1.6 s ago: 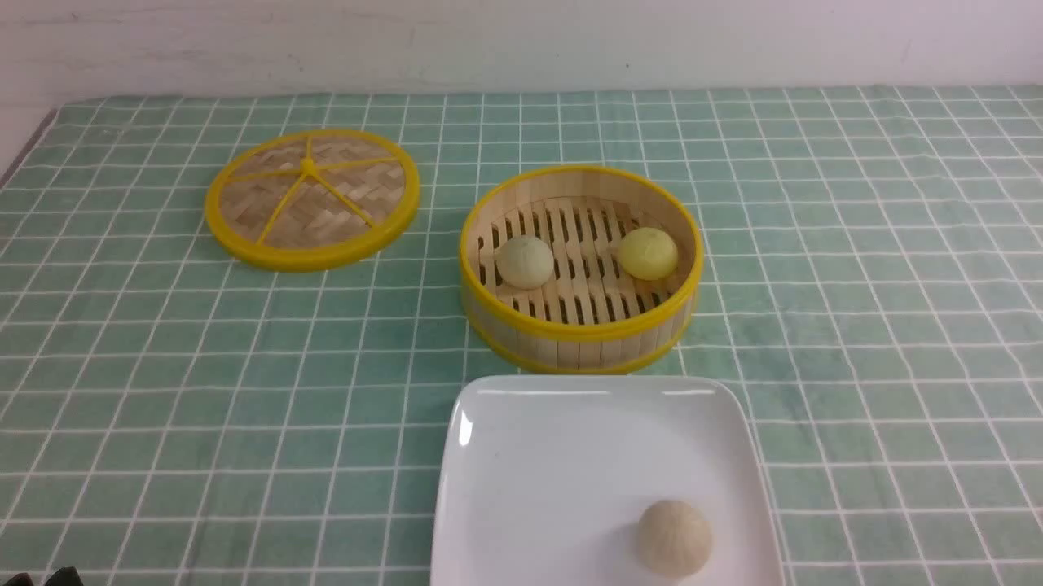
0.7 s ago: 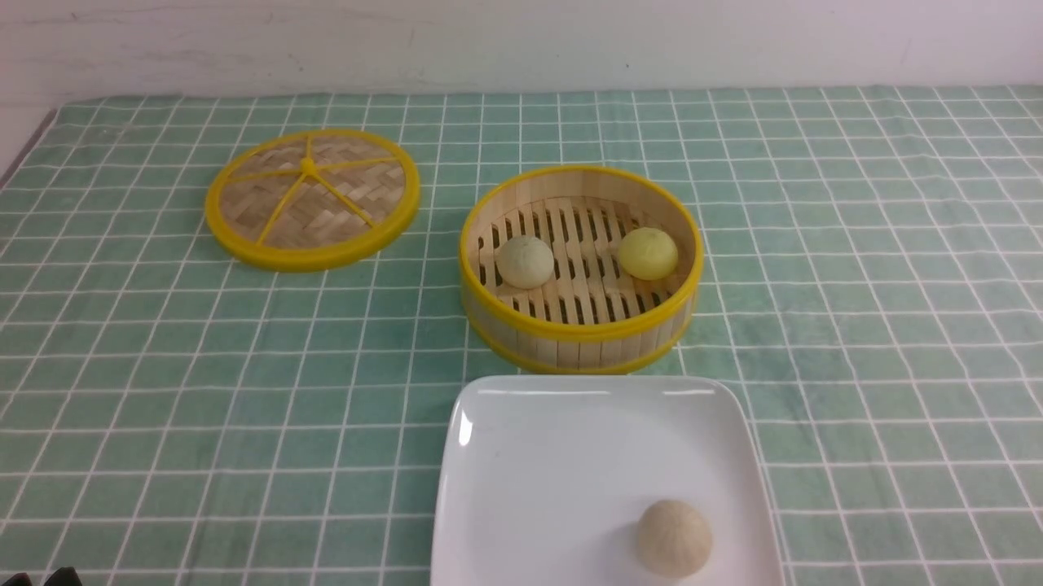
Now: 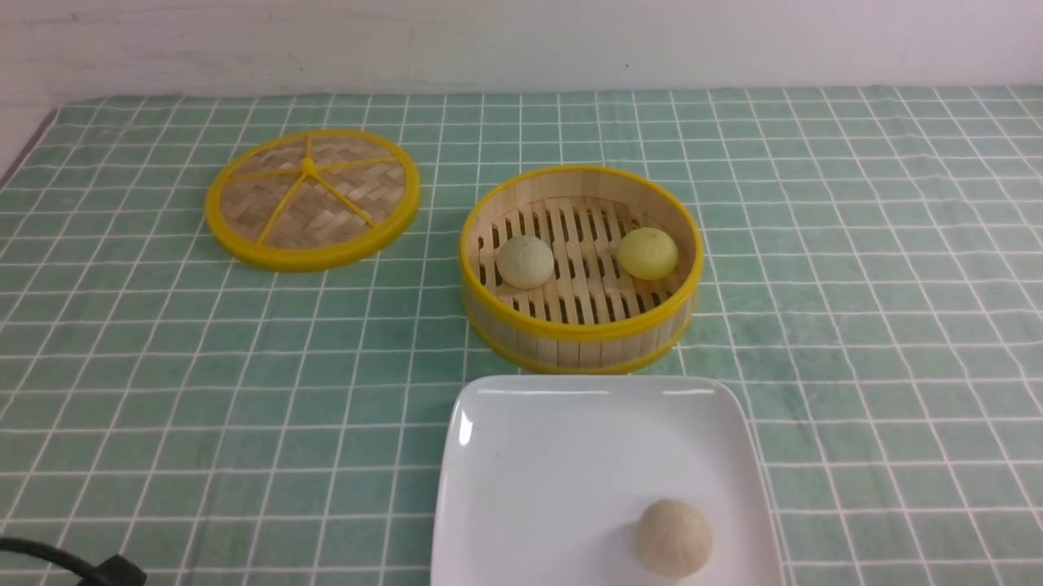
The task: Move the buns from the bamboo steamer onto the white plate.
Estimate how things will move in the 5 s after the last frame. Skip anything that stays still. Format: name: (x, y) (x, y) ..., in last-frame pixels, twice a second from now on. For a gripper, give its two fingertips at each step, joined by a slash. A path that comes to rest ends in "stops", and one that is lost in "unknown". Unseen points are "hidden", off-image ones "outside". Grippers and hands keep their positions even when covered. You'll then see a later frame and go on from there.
yellow bun: (647, 252) (647, 252) (647, 252) (647, 252) (647, 252) (649, 260) (643, 345) (640, 418) (645, 435) stops
robot's left gripper: outside/(107, 580) (130, 570)/(132, 545) (147, 527)/(147, 527) (215, 560)/(216, 559) (219, 540)/(223, 537) (218, 538)/(225, 533) (216, 531)/(225, 525) (214, 519)/(225, 512) (211, 504)/(223, 496) (182, 428)/(195, 421) (305, 256)/(312, 254)
robot's right gripper: outside outside outside (774, 342)/(775, 341) (644, 264)/(661, 254) (647, 264)/(664, 256) (690, 218)/(693, 217) (637, 420)/(649, 413) (646, 402)/(690, 379) (1029, 288)/outside outside

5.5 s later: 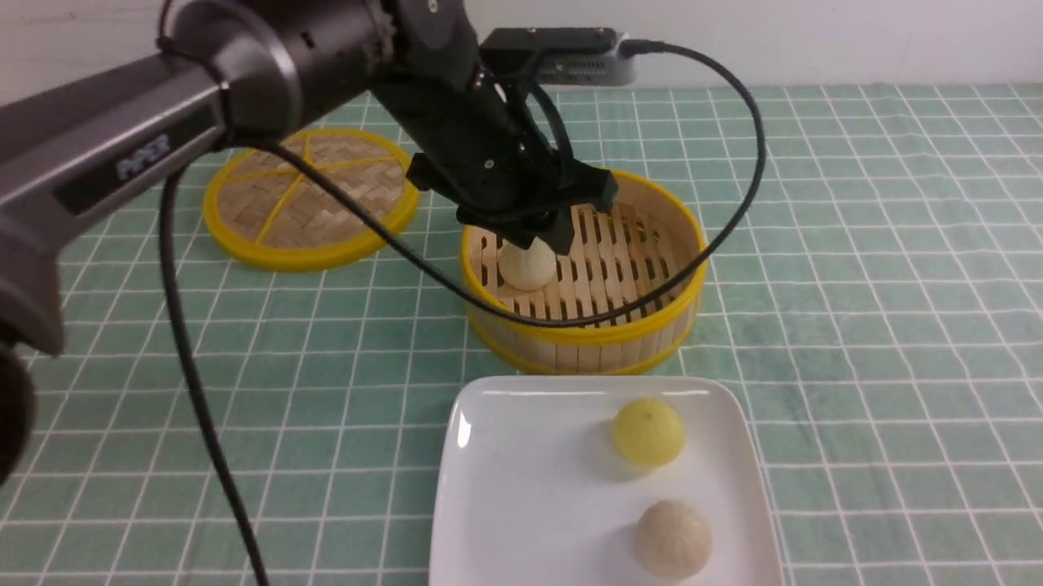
pale white bun: (526, 262) (526, 262) (491, 226) (456, 190) (523, 432) (583, 472) (602, 476) stops
robot's left gripper: (534, 238)/(565, 242) (516, 230)/(568, 245) (530, 258)/(537, 261) (457, 180)/(461, 181) (552, 443)/(559, 446) (562, 427)/(620, 447) (554, 348)/(626, 374) (554, 345)/(617, 368) (570, 364)/(578, 368) (557, 381)/(557, 381) (551, 376)/(551, 376)

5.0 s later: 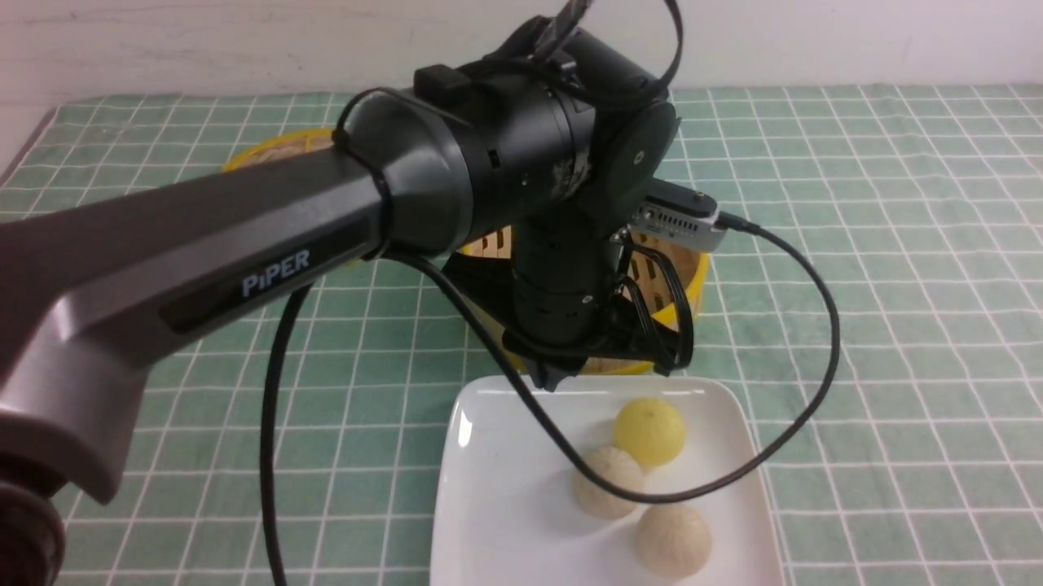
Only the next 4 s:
robot's left gripper: (551, 376)/(551, 376) (524, 260)/(526, 261) (239, 47)/(244, 47) (208, 376)/(213, 378) (315, 399)/(319, 401) (250, 415)/(257, 418) (52, 556)/(63, 556) outside outside

